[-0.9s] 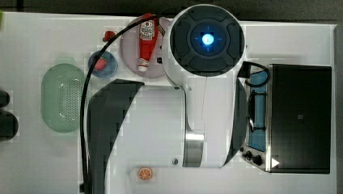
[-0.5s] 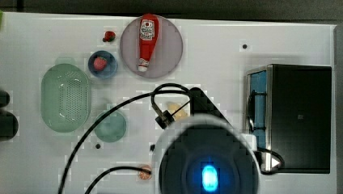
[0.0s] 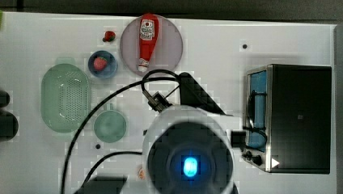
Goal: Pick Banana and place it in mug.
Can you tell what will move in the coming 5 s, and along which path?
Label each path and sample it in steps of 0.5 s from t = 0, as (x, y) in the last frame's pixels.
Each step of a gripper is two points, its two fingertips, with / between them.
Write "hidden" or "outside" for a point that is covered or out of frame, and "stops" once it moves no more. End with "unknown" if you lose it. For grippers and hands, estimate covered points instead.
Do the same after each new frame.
peeled yellow banana: hidden hidden (177, 114) (177, 114) hidden hidden (179, 116) (180, 118) (147, 127) (113, 137) hidden
gripper: (190, 135)/(164, 106) (187, 134)/(167, 115) (197, 128)/(176, 116) (195, 120)/(174, 112) (190, 124)/(171, 119) (186, 117)/(177, 114) (189, 119)/(179, 116) (190, 123)/(177, 119) (171, 124)/(156, 120) (107, 143)/(95, 138) (87, 138)/(76, 133)

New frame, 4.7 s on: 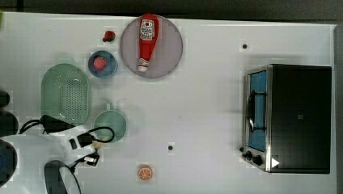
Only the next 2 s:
peeled yellow banana: (98, 141) hidden hidden hidden (108, 123)
gripper: (91, 151)/(80, 146) (96, 136)/(86, 130) (116, 143)/(95, 129) (103, 128)/(79, 113) (132, 132)/(107, 110)

